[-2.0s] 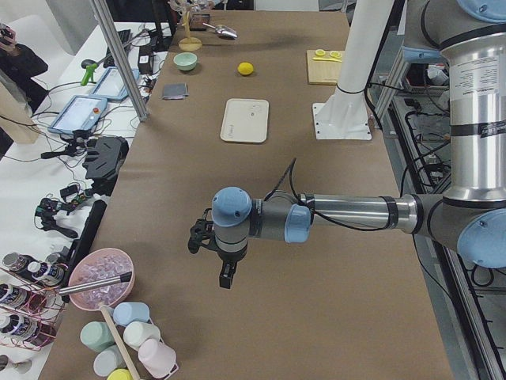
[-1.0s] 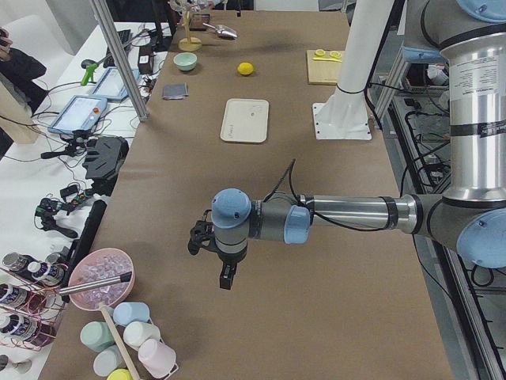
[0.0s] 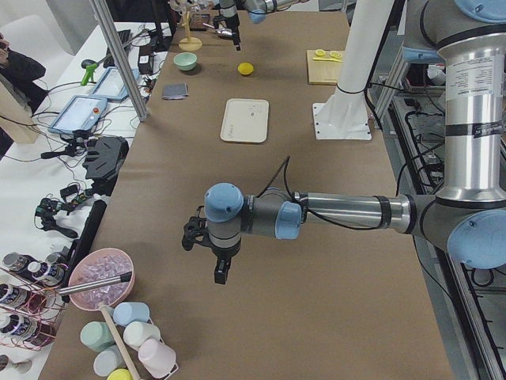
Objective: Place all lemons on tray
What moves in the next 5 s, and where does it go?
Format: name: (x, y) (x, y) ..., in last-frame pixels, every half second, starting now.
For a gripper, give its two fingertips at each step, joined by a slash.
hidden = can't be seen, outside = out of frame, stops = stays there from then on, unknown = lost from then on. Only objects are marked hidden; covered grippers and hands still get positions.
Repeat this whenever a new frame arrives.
yellow lemon: (246, 69) (246, 69) (246, 69) (246, 69) (246, 69) (240, 72) (239, 81) (242, 92) (242, 98) stops
green lemon: hidden hidden (236, 218) (236, 218) (236, 218) (236, 218) (236, 218) (237, 218) (238, 215) (236, 193) (235, 172)
robot's left gripper: (223, 278)/(230, 250) (212, 242)/(218, 220) (210, 230)/(216, 210) (214, 226)/(219, 206) (223, 221)/(227, 201) (228, 222)/(231, 202) (232, 225)/(235, 205) (236, 226)/(239, 206) (243, 225)/(244, 213) (247, 212)/(248, 202) (237, 179)/(239, 170)
robot's right gripper: (240, 52)/(240, 45) (245, 63)/(244, 56) (246, 68)/(245, 61) (247, 72)/(246, 64) (247, 72)/(246, 67) (240, 73)/(239, 69) (239, 83)/(240, 78) (242, 95)/(242, 91) (243, 100)/(243, 96) (241, 99)/(241, 94) (230, 87)/(231, 82)

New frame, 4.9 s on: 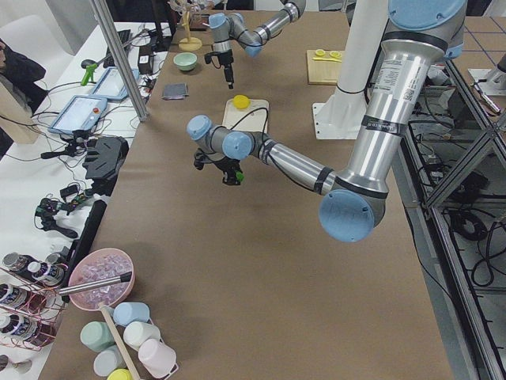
green lemon: (235, 176) (234, 152) (242, 135) (248, 124) stops
robot's left gripper: (238, 185)/(240, 175) (236, 160)/(239, 151) (248, 136)/(250, 128) (252, 131)/(254, 122) (248, 133)/(250, 120) (228, 135)/(230, 119) (216, 143)/(221, 130) (198, 189)/(207, 175) (212, 252)/(218, 227) (227, 282)/(232, 253) (229, 285)/(234, 256)
robot's right gripper: (233, 90)/(233, 85) (233, 72)/(233, 68) (239, 55)/(239, 51) (237, 35)/(238, 30) (239, 19)/(242, 14) (244, 13)/(246, 7) (245, 11)/(247, 5) (246, 9)/(249, 3) stops

